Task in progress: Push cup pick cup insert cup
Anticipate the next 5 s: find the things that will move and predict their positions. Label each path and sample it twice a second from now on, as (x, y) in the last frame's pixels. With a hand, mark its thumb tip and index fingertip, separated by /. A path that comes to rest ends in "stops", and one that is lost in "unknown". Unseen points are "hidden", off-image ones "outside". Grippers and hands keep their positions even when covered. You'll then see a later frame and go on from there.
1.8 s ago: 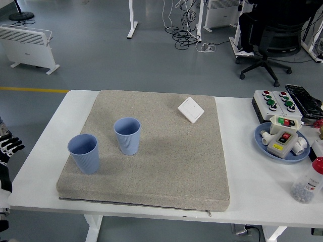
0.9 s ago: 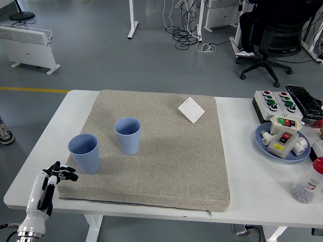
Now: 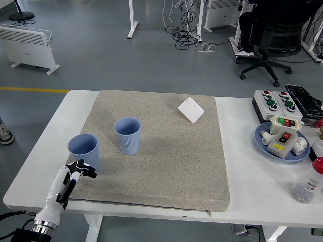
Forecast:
blue ribbed cup: (85, 154) (85, 154) (85, 152) (86, 150) (89, 146) (92, 141) (95, 136) (97, 132) (97, 128) stops
white and black robot hand: (82, 160)/(95, 170) (86, 160)/(97, 171) (86, 159)/(96, 169) (86, 155)/(95, 167) (89, 151)/(97, 163) (94, 146)/(102, 158) (101, 140)/(108, 152) (104, 134)/(111, 146) (104, 128)/(112, 140) (103, 125)/(111, 136) (95, 121)/(104, 133)

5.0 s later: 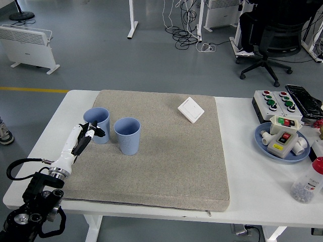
blue ribbed cup: (128, 136) (128, 136) (128, 136) (128, 136) (129, 136) (130, 133) (129, 117) (115, 98) (94, 88) (92, 95) (92, 99)
white and black robot hand: (95, 121)/(104, 133) (115, 90)/(121, 101) (147, 130)/(148, 111) (142, 144)/(146, 115) (131, 146)/(144, 119) (131, 142)/(145, 119) (130, 126)/(143, 102) (117, 107)/(128, 82) (97, 96)/(105, 71) (95, 103)/(103, 78) (95, 106)/(103, 83)

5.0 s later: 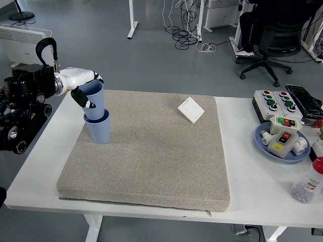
blue ribbed cup: (92, 99) (93, 102) (94, 104) (96, 111) (97, 121) stops
white and black robot hand: (95, 106)/(103, 83) (96, 109)/(104, 86) (97, 112)/(105, 88) (101, 113)/(106, 87) (103, 95)/(99, 72) (83, 72)/(80, 65) (47, 91)/(60, 91) (35, 117)/(51, 113) (38, 120)/(53, 117) (45, 124)/(61, 122) (47, 125)/(62, 124)

